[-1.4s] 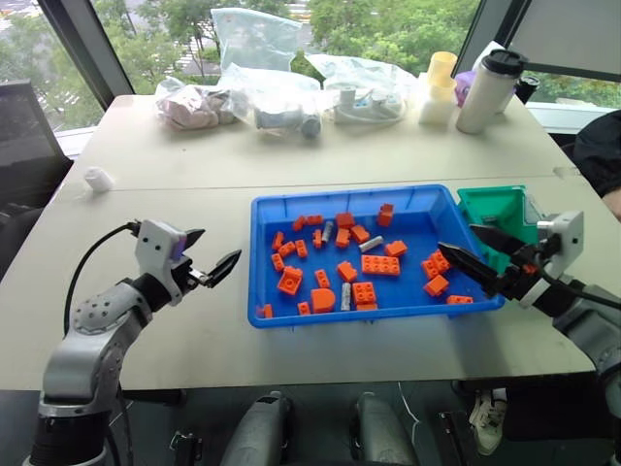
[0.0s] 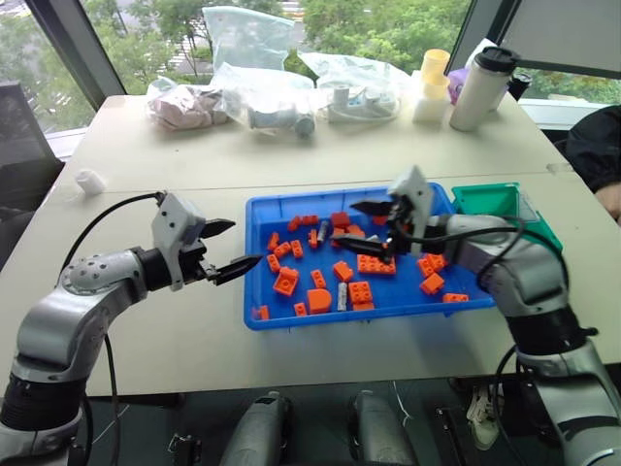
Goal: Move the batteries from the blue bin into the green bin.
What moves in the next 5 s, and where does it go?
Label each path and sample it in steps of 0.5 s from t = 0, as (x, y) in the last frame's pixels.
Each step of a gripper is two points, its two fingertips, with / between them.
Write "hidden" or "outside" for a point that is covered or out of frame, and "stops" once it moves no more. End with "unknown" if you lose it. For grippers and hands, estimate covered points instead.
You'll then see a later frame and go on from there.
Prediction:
grey battery: (324, 232) (324, 231) (321, 228) (319, 223) (321, 222) (428, 158) (492, 198) hidden hidden hidden (496, 247)
small narrow orange brick: (313, 239) (313, 238) (310, 237) (310, 240) (310, 249) (310, 252) hidden hidden (310, 252) stops
left gripper: (236, 223)/(263, 256) (242, 229)/(266, 267) (238, 230)/(265, 267) (240, 229)/(267, 266) (243, 227)/(270, 263) (281, 199)/(310, 237) (312, 198)/(332, 242) (299, 217)/(310, 263) (279, 233)/(287, 282) (282, 234)/(291, 283) (281, 230)/(293, 279)
right gripper: (350, 206)/(330, 238) (318, 219)/(310, 250) (315, 229)/(312, 246) (316, 225)/(316, 243) (324, 220)/(322, 230) (430, 161)/(425, 167) (497, 189)/(493, 195) (455, 216)/(449, 240) (365, 239)/(363, 283) (335, 265)/(346, 307) (328, 274)/(339, 304)

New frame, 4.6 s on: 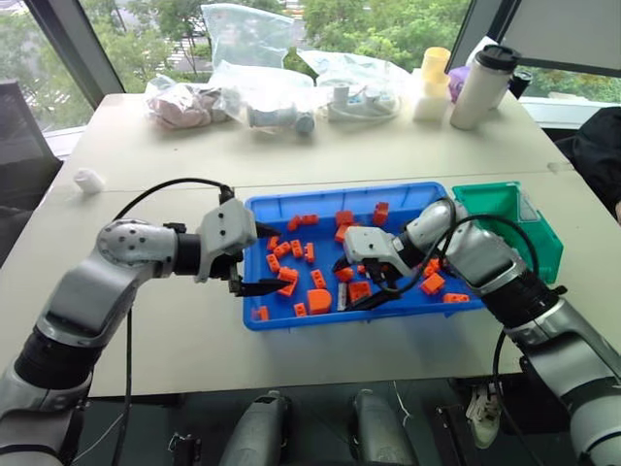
grey battery: (343, 297) (337, 291) (350, 250) (363, 210) (437, 191) (484, 229) hidden hidden hidden hidden hidden
grey battery: hidden hidden hidden (369, 243) (373, 243) (366, 242) (365, 242) (363, 241) (358, 241) (484, 182) hidden
long orange eight-stud brick: (376, 264) hidden hidden (385, 264) (388, 265) (382, 263) (380, 263) (384, 265) (392, 269) stops
square orange four-stud brick: (360, 292) (356, 283) (362, 283) (368, 283) stops
left gripper: (282, 234)/(292, 282) (280, 229)/(293, 279) (286, 221)/(300, 270) (293, 214)/(307, 261) (315, 197)/(331, 243) (331, 201)/(342, 248) (298, 216)/(308, 265) (280, 223)/(290, 274) (278, 221)/(288, 272) (322, 209)/(334, 255) (348, 199)/(360, 245)
right gripper: (332, 269)/(344, 310) (327, 276)/(338, 303) (346, 239)/(349, 260) (364, 203)/(361, 217) (438, 181)/(432, 190) (481, 203)/(473, 207) (433, 187)/(404, 215) (372, 219)/(358, 246) (366, 234)/(360, 246) (488, 186)/(479, 192) (500, 217)/(494, 223)

